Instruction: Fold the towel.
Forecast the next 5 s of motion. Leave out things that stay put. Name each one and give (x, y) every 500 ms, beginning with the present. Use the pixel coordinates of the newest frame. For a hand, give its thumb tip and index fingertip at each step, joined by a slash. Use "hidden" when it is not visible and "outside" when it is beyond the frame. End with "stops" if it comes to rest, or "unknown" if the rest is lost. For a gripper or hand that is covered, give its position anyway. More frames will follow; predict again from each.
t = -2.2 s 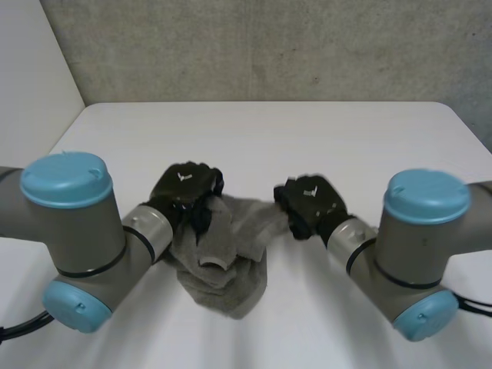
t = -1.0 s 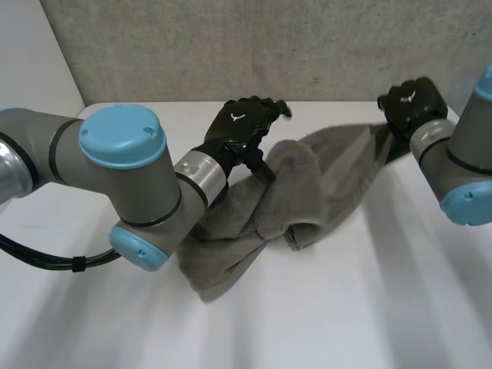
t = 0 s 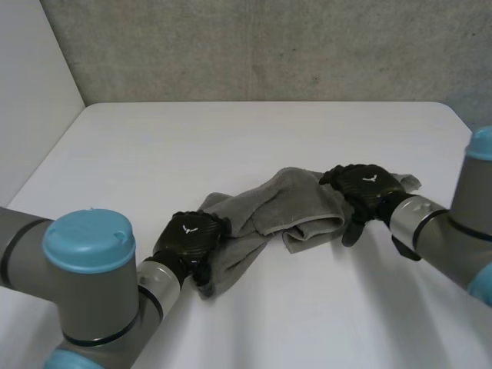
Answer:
gray towel: (281, 219) (272, 170) (265, 140) (265, 187) (262, 211) (259, 214) (259, 214) (259, 214) (259, 213) (259, 201) (254, 159)
left robot hand: (208, 291)/(228, 232) (171, 176)/(181, 136) (139, 98)/(140, 73) (125, 166)/(128, 144) (120, 201)/(120, 153) (112, 191)/(113, 114) (146, 233)/(171, 160) (171, 270)/(206, 206) (172, 262)/(202, 212) (160, 226)/(182, 189) (125, 139)/(136, 106)
right robot hand: (347, 242)/(321, 181) (355, 148)/(334, 102) (359, 90)/(342, 58) (350, 181)/(329, 154) (352, 230)/(325, 187) (356, 235)/(325, 171) (367, 251)/(337, 183) (366, 272)/(341, 210) (363, 271)/(344, 222) (370, 239)/(354, 201) (399, 122)/(377, 92)

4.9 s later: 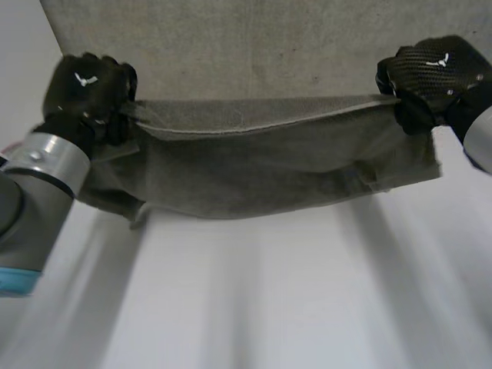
gray towel: (258, 156) (240, 170) (241, 180) (242, 191) (242, 195) (242, 192) (243, 193) (244, 195) stops
left robot hand: (121, 136)/(131, 101) (145, 151)/(152, 125) (142, 190)/(161, 153) (140, 228)/(171, 182) (143, 246)/(173, 200) (140, 224)/(155, 190) (133, 214)/(147, 175) (148, 236)/(167, 178) (141, 227)/(154, 180) (135, 219)/(141, 182) (141, 215)/(145, 183)
right robot hand: (407, 125)/(384, 92) (370, 114)/(348, 89) (371, 168)/(343, 138) (372, 222)/(338, 187) (375, 254)/(338, 216) (379, 255)/(342, 217) (378, 258)/(341, 220) (378, 260)/(340, 222) (376, 263)/(340, 225) (375, 265)/(339, 228) (374, 267)/(339, 230)

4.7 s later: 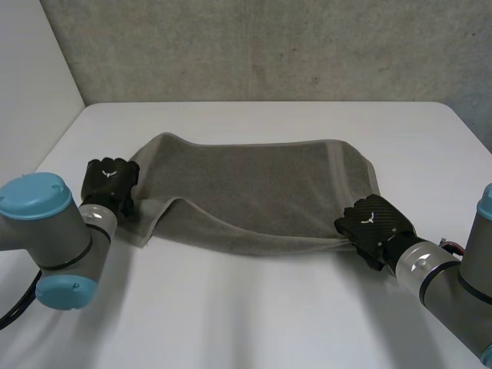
gray towel: (246, 197) (247, 197) (249, 198) (250, 198) (250, 197) (249, 194) (251, 194) (259, 199) (268, 204) (273, 208) (273, 208)
left robot hand: (132, 215)/(135, 183) (147, 214)/(152, 183) (162, 214)/(169, 182) (177, 213)/(186, 182) (167, 202)/(175, 172) (127, 217)/(141, 184) (97, 223)/(115, 189) (93, 207)/(112, 175) (89, 190)/(108, 160) (85, 184)/(105, 154) (80, 193)/(101, 161)
right robot hand: (374, 266)/(339, 229) (374, 268)/(339, 231) (373, 270)/(338, 234) (373, 272)/(337, 236) (376, 266)/(343, 231) (390, 248)/(359, 212) (404, 226)/(375, 191) (415, 202)/(386, 169) (426, 178)/(396, 147) (436, 170)/(405, 140) (445, 187)/(412, 154)

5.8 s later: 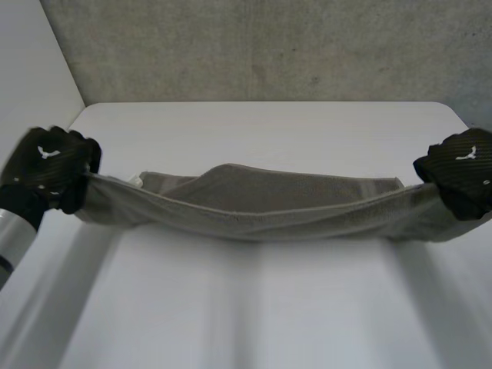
gray towel: (273, 208) (278, 214) (275, 206) (273, 206) (273, 206) (286, 206) (287, 210) (288, 214) (288, 217) (288, 217) (274, 220)
left robot hand: (73, 208)/(95, 172) (125, 205)/(145, 171) (150, 191)/(166, 150) (150, 204)/(168, 145) (138, 229)/(156, 160) (135, 229)/(151, 161) (154, 221)/(175, 149) (174, 213)/(198, 138) (193, 209)/(219, 133) (206, 224)/(233, 150) (190, 199)/(206, 118)
right robot hand: (459, 213)/(422, 175) (423, 206)/(395, 178) (398, 187)/(379, 159) (402, 203)/(379, 162) (421, 244)/(392, 187) (446, 225)/(429, 195) (420, 233)/(398, 194) (394, 242)/(367, 192) (373, 248)/(344, 194) (372, 244)/(351, 209) (315, 224)/(290, 187)

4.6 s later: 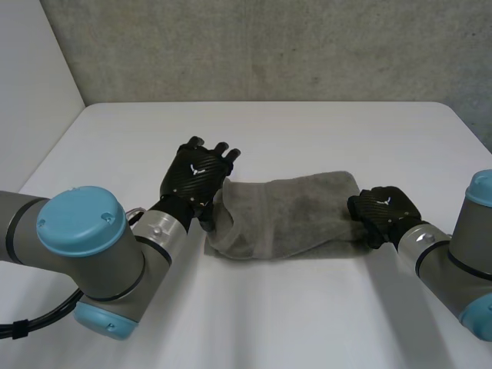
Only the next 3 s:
gray towel: (288, 217) (270, 221) (274, 215) (283, 218) (293, 222) stops
left robot hand: (209, 227)/(236, 153) (185, 192)/(198, 109) (172, 178)/(174, 94) (183, 188)/(187, 105) (194, 199)/(200, 117) (196, 201)/(202, 120) (196, 202)/(201, 121)
right robot hand: (372, 243)/(353, 212) (301, 219)/(274, 181) (238, 254)/(207, 196) (306, 249)/(281, 201) (374, 244)/(356, 205) (381, 240)/(364, 205) (372, 235)/(356, 204)

